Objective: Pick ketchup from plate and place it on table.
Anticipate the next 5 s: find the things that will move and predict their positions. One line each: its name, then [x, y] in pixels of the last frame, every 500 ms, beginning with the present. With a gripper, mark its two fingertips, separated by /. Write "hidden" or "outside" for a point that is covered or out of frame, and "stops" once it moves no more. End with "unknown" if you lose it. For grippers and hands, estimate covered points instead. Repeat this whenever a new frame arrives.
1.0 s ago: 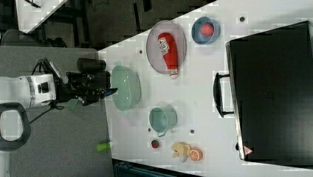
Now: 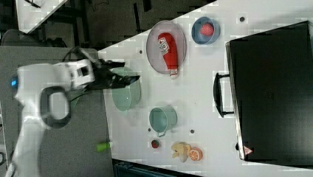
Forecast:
red ketchup bottle: [168, 54] [168, 54] [168, 54] [168, 53] [168, 51] [167, 50] [166, 55] [138, 60] [149, 80] [168, 103] [187, 104]
black robot gripper: [139, 77]/[124, 64] [154, 68]/[144, 61] [169, 59]/[164, 58] [173, 54]/[167, 53] [175, 51]/[169, 52] [177, 49]/[170, 50] [175, 55]/[169, 55] [151, 59]/[144, 59] [161, 79]/[154, 79] [179, 103]/[172, 101] [191, 104]/[183, 102]

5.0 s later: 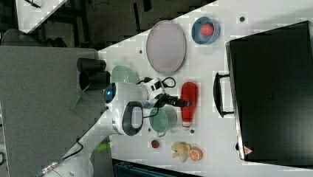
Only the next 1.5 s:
black robot gripper: [192, 104]/[184, 102] [180, 103]/[169, 94] [157, 104]/[140, 89] [126, 106]/[101, 86]

